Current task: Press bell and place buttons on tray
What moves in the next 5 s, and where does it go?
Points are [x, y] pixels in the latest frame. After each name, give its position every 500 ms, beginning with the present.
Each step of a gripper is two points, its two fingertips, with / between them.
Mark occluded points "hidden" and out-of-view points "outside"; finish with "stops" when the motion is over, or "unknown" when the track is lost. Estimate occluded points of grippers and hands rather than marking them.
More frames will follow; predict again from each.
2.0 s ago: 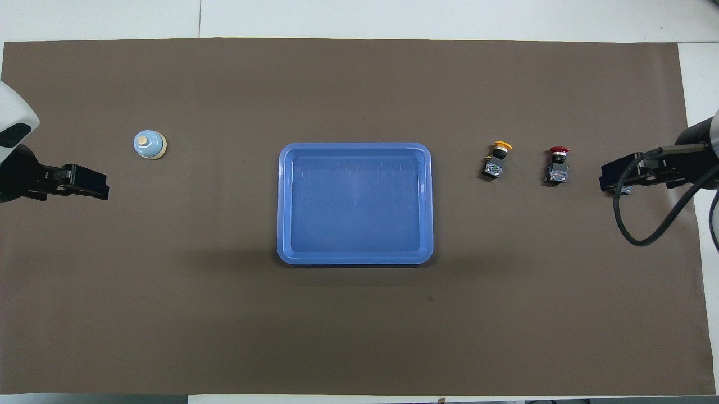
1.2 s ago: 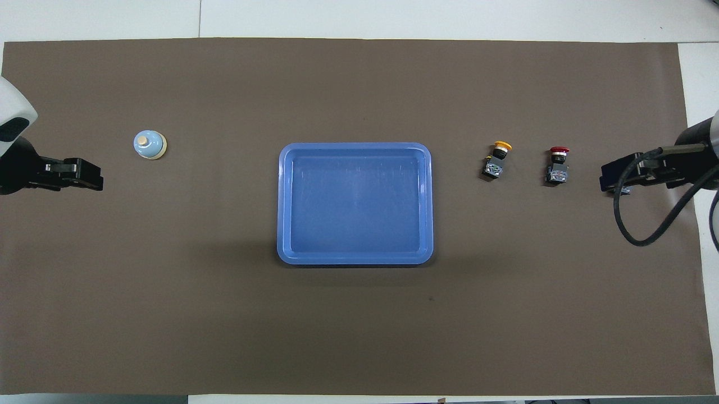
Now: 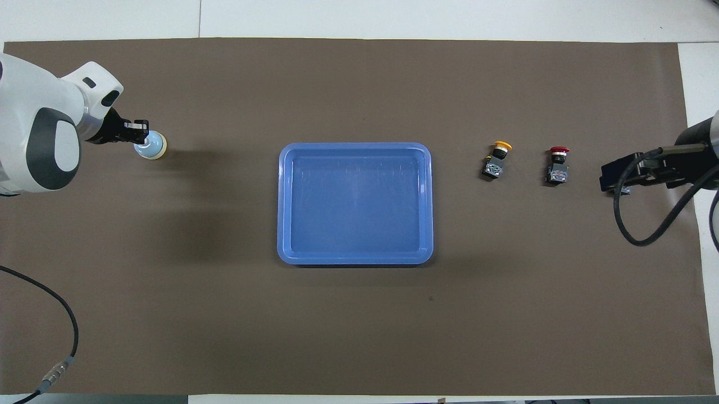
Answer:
robot's left gripper: [135, 137]/[134, 137] [137, 137]/[137, 137] [137, 137]/[137, 137] [106, 137]/[79, 139] [85, 167]/[24, 170] [90, 173]/[29, 176] [93, 173]/[34, 177] [87, 175]/[27, 180] [81, 175]/[19, 179] [83, 177]/[21, 181] [77, 177]/[15, 182]
robot's right gripper: [667, 180]/[606, 183] [667, 180]/[606, 183] [667, 180]/[606, 183] [667, 180]/[606, 183] [667, 180]/[606, 183] [667, 180]/[606, 183] [670, 180]/[609, 182] [672, 181]/[610, 183] [633, 175]/[577, 176] [533, 161]/[490, 155] [514, 165]/[475, 160]

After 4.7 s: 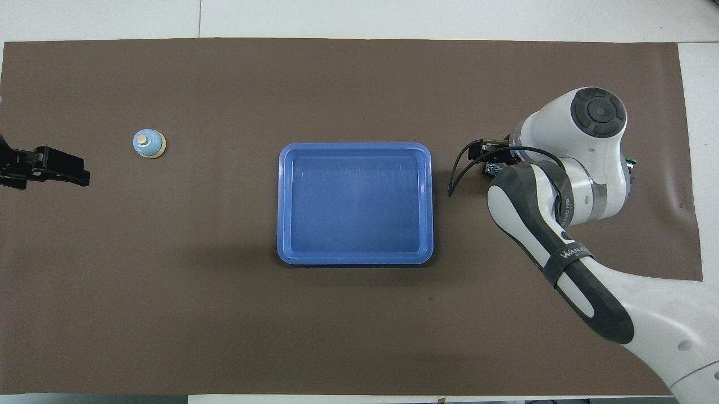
yellow push button: [497, 160] [497, 160] [496, 158] [495, 155] hidden hidden hidden [395, 199] stops
robot's right gripper: [517, 164]/[477, 158] [517, 166]/[479, 160] [503, 166]/[485, 163] [504, 160]/[487, 157] [444, 164]/[424, 162] [404, 193]/[387, 192] [403, 202]/[386, 202] [432, 189]/[390, 184] [555, 148]/[509, 138] [595, 164]/[553, 157] [580, 171]/[542, 165]

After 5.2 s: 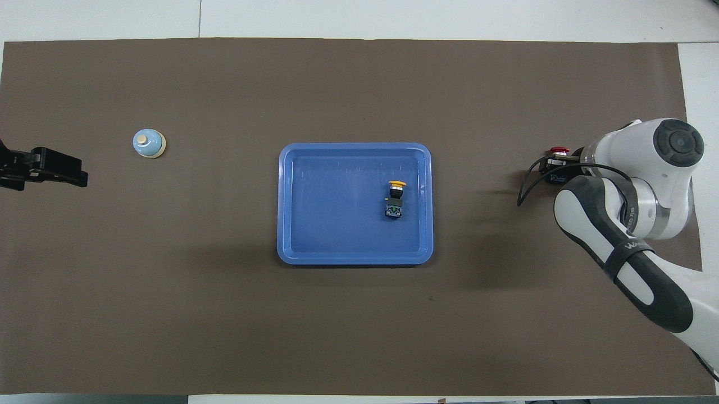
red push button: [557, 166] [557, 158] [529, 140] hidden hidden hidden [352, 196] stops
robot's right gripper: [571, 173]/[543, 168] [565, 167]/[547, 164] [507, 148]/[487, 146] [386, 181]/[366, 180] [361, 196]/[344, 196] [368, 201]/[339, 199] [443, 167]/[399, 156] [598, 134]/[550, 125] [664, 162]/[620, 153] [655, 177]/[614, 168] [636, 182]/[608, 176]

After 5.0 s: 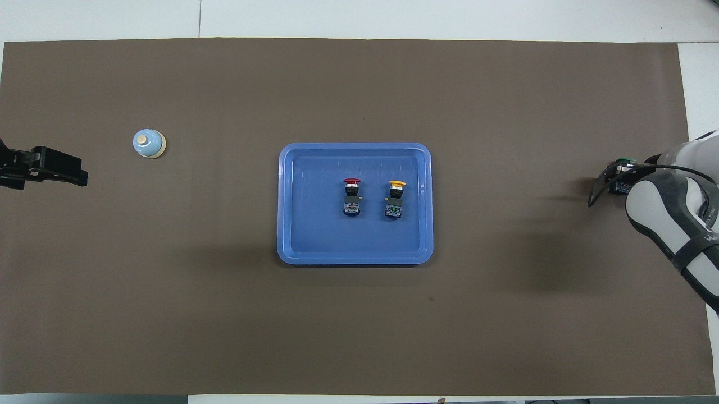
green push button: [622, 177] [611, 164] [517, 141] hidden hidden hidden hidden [312, 220] stops
robot's right gripper: [635, 182]/[608, 176] [621, 176]/[604, 173] [555, 146]/[535, 143] [398, 175]/[379, 171] [329, 199]/[312, 196] [326, 219]/[309, 217] [338, 220]/[299, 213] [420, 171]/[375, 156] [538, 135]/[488, 129] [632, 140]/[575, 141] [696, 177]/[632, 178]

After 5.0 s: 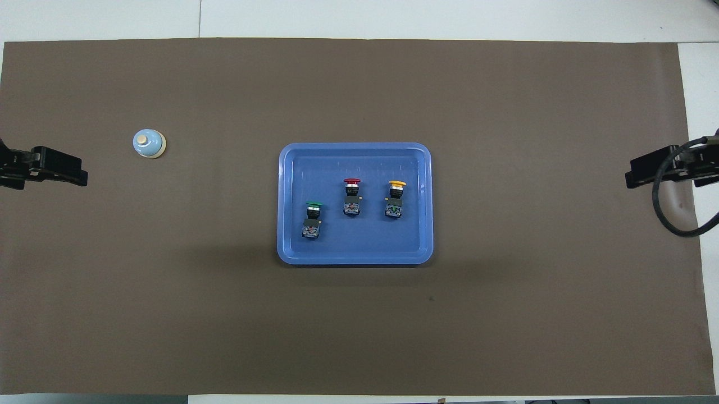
robot's left gripper: [77, 177]/[15, 182] [77, 177]/[15, 182] [77, 177]/[15, 182] [80, 177]/[18, 182] [93, 165]/[41, 169] [111, 147]/[110, 147] [131, 138]/[130, 138] [129, 135]/[129, 135] [131, 135]/[131, 135] [133, 136]/[132, 136] [118, 132]/[118, 132]

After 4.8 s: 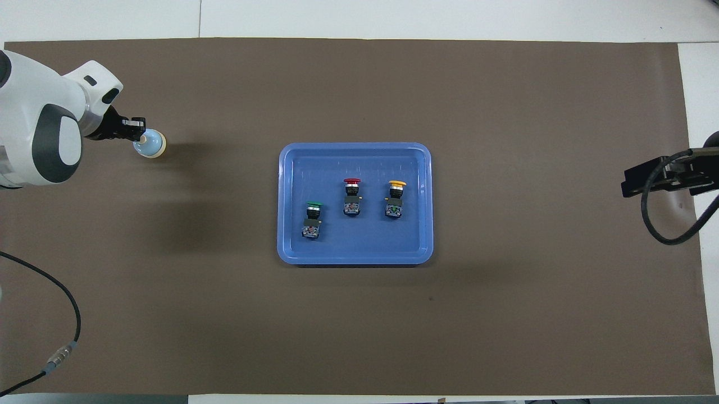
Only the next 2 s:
robot's left gripper: [130, 135]/[130, 135] [99, 134]/[78, 136] [72, 157]/[11, 163] [83, 169]/[22, 174] [93, 174]/[35, 180]

